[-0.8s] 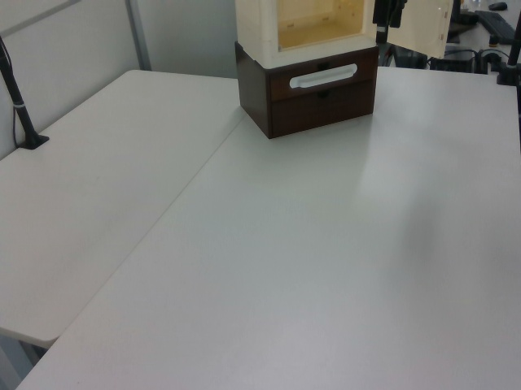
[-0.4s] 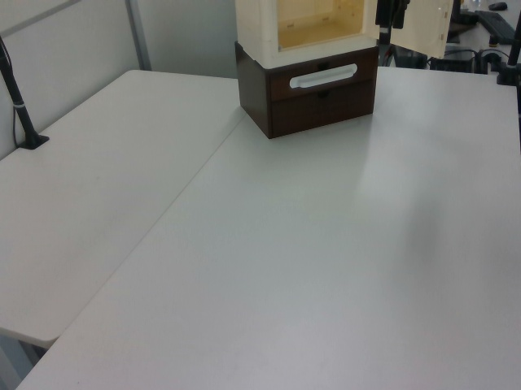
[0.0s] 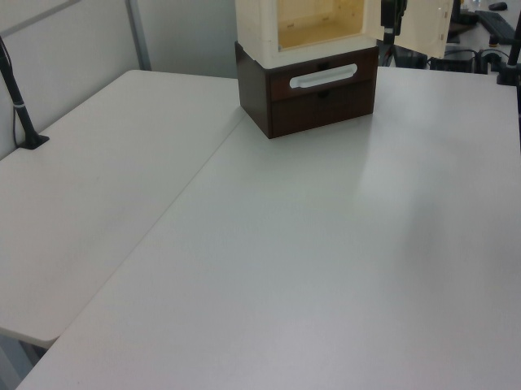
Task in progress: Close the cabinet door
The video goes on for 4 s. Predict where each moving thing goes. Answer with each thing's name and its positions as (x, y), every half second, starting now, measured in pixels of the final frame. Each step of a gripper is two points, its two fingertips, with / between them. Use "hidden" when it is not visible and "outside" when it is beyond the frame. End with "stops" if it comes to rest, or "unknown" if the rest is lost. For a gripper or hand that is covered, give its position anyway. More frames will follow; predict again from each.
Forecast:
cream cabinet door: (409, 21) (409, 21) (409, 21) (409, 21) (409, 21) (384, 25) (325, 21) stops
gripper: (395, 34)/(389, 43) (394, 24)/(394, 24) outside outside outside outside outside outside (342, 25)/(342, 25)

